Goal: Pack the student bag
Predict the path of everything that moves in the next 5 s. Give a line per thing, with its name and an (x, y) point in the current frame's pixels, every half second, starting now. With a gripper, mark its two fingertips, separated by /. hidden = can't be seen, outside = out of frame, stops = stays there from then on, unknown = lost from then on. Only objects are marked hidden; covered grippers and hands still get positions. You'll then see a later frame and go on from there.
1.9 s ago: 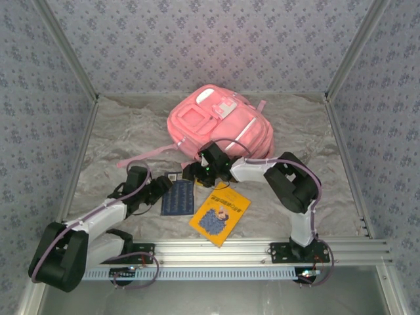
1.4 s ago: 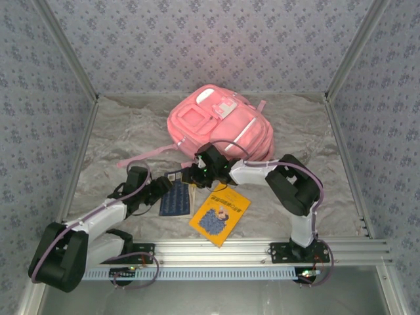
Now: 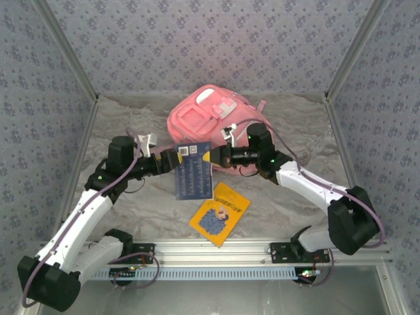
dark blue book: (194, 171) (190, 162) (187, 154) (183, 143) (186, 138) (190, 137) (222, 139) (260, 147) (290, 159) (290, 166) (286, 169)
robot's left gripper: (170, 161)/(181, 158) (190, 161)/(194, 159) (190, 157)/(191, 157) (171, 136)/(171, 135) (178, 133)/(178, 132) (183, 136)/(183, 135) (184, 140)/(186, 136) (219, 134)/(232, 131) (240, 117)/(253, 119) (241, 135)/(250, 137) (244, 140)/(247, 141)
robot's right gripper: (204, 158)/(204, 158) (209, 154)/(209, 154) (223, 145)/(228, 149) (219, 153)/(226, 158) (203, 144)/(206, 151) (202, 137)/(204, 141) (213, 140)/(213, 141) (278, 148)/(279, 149) (297, 161)/(298, 163) (295, 165)/(295, 167) (293, 170)/(293, 172)

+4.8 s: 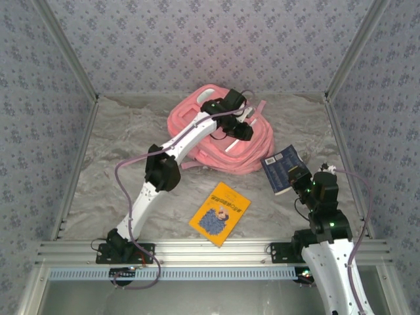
pink backpack: (220, 129) (221, 131) (222, 132) (215, 132) (214, 134) (212, 133) (210, 131) (206, 126) stops
dark blue book: (286, 170) (286, 167) (286, 163) (257, 156) (224, 149) (211, 144) (209, 143) (206, 138) hidden hidden hidden
yellow book: (220, 214) (220, 214) (220, 214) (220, 214) (220, 214) (220, 214) (220, 214) (220, 214) (220, 214) (219, 213) (211, 208)
robot's left gripper: (243, 136)/(249, 138) (245, 141)/(245, 141) (232, 116)/(232, 116) (218, 106)/(218, 106) (217, 107)/(217, 107) (215, 104)/(215, 104) (210, 99)/(210, 99) (212, 104)/(215, 103) (194, 141)/(203, 138) (189, 176)/(197, 172) (179, 182)/(188, 178)
robot's right gripper: (292, 170)/(293, 171) (294, 170)/(295, 172) (294, 161)/(295, 163) (267, 152)/(268, 153) (229, 139)/(230, 139) (204, 126)/(215, 132) (228, 133)/(242, 138) (238, 165)/(254, 166) (232, 202)/(242, 201) (228, 219)/(238, 219) (209, 199)/(219, 199)

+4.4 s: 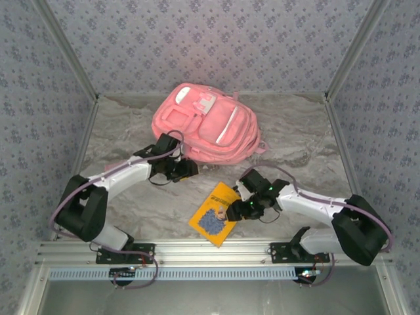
yellow book: (220, 214) (212, 209) (204, 204) (200, 200) (200, 198) (200, 198) (202, 187) (208, 179) (209, 183) (210, 188) (221, 172)
robot's left gripper: (189, 176)/(197, 173) (182, 181)/(191, 177) (175, 192)/(184, 186) (184, 194)/(192, 189) (190, 187)/(196, 184) (198, 187)/(199, 186) (198, 177)/(199, 178) (195, 186)/(195, 187) (196, 192)/(196, 193) (196, 190)/(198, 197) (178, 159)/(195, 179)
robot's right gripper: (229, 219)/(239, 218) (209, 202)/(219, 202) (211, 195)/(222, 194) (210, 197)/(221, 198) (210, 197)/(221, 198) (214, 195)/(224, 196) (231, 169)/(244, 164) (231, 187)/(241, 171) (219, 196)/(223, 179) (218, 193)/(219, 189) (234, 177)/(235, 174)

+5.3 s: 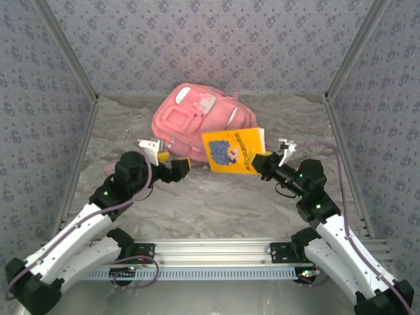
yellow book: (234, 151) (237, 144) (240, 138) (240, 139) (240, 142) (242, 145) (245, 149) (248, 152) (239, 148) (237, 144) (236, 142)
robot's left gripper: (170, 155)/(189, 159) (197, 156)/(202, 144) (208, 149)/(210, 140) (211, 141)/(212, 138) (211, 138)/(211, 137) (207, 142)/(208, 142) (204, 148)/(207, 145) (213, 153)/(219, 147) (228, 144)/(228, 143) (224, 140)/(224, 139) (223, 138)/(223, 138)
robot's right gripper: (250, 153)/(252, 152) (256, 145)/(257, 145) (256, 143)/(257, 144) (256, 144)/(256, 145) (253, 145)/(254, 149) (251, 143)/(250, 147) (253, 150)/(253, 151) (259, 150)/(259, 151) (254, 147)/(255, 148) (247, 146)/(248, 149) (247, 149)/(248, 151)

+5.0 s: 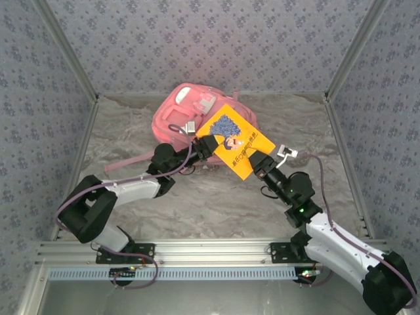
pink backpack: (207, 124) (207, 124) (207, 124) (207, 124) (206, 125) (206, 126) (208, 132) (209, 135) (211, 136) (207, 133) (206, 135)
yellow book: (236, 142) (234, 141) (269, 148) (281, 163) (281, 168) (280, 171) (267, 161) (251, 149) (234, 142) hidden (211, 145)
robot's left gripper: (223, 138)/(223, 138) (222, 138)/(222, 137) (223, 136)/(231, 134) (221, 121)/(229, 121) (232, 127)/(236, 127) (231, 127)/(231, 127) (215, 107)/(215, 107) (217, 108)/(217, 108) (219, 108)/(219, 108) (215, 105)/(215, 105) (207, 107)/(207, 107)
robot's right gripper: (247, 149)/(248, 151) (248, 151)/(249, 152) (276, 155)/(278, 156) (288, 170)/(290, 171) (286, 173)/(288, 174) (285, 175)/(288, 176) (277, 166)/(279, 167) (258, 153)/(260, 154) (236, 142)/(238, 143) (209, 122)/(215, 126) (228, 130)/(239, 135)

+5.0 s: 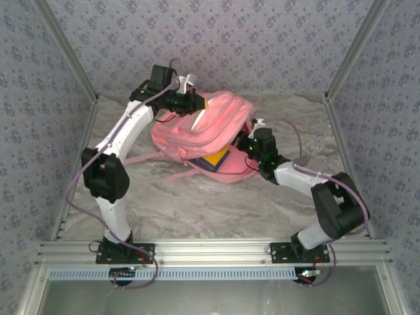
pink backpack: (206, 135) (209, 135) (211, 135) (219, 132) (220, 132) (220, 132) (220, 132) (220, 132) (220, 133) (224, 136) (224, 136)
robot's left gripper: (207, 106)/(207, 106) (223, 134)/(223, 134) (240, 134)/(240, 134) (239, 134)/(243, 131) (185, 120)/(191, 116) (173, 129)/(180, 125) (173, 129)/(180, 126) (173, 130)/(180, 126) (174, 131)/(180, 128) (178, 136)/(186, 133) (178, 171)/(187, 163)
robot's right gripper: (228, 130)/(239, 135) (263, 138)/(275, 143) (241, 156)/(253, 155) (225, 182)/(236, 178) (203, 178)/(212, 176) (202, 173)/(212, 174) (200, 172)/(209, 172) (206, 169)/(207, 169) (216, 174)/(216, 174) (226, 180)/(226, 180) (225, 180)/(226, 180)

